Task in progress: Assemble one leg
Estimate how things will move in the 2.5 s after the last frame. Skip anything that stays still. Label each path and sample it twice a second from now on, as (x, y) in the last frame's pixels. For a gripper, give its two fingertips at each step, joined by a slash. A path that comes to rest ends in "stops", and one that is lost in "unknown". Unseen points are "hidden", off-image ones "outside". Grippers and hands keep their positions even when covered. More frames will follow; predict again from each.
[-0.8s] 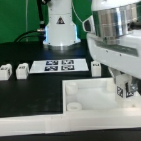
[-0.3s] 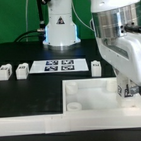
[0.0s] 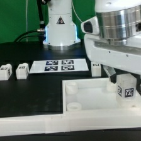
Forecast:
robot gripper: (114, 83)/(140, 93) (109, 86)/(140, 89) (112, 86)/(139, 89) (115, 86)/(137, 89) (121, 85)/(131, 93) (125, 85)/(128, 96)

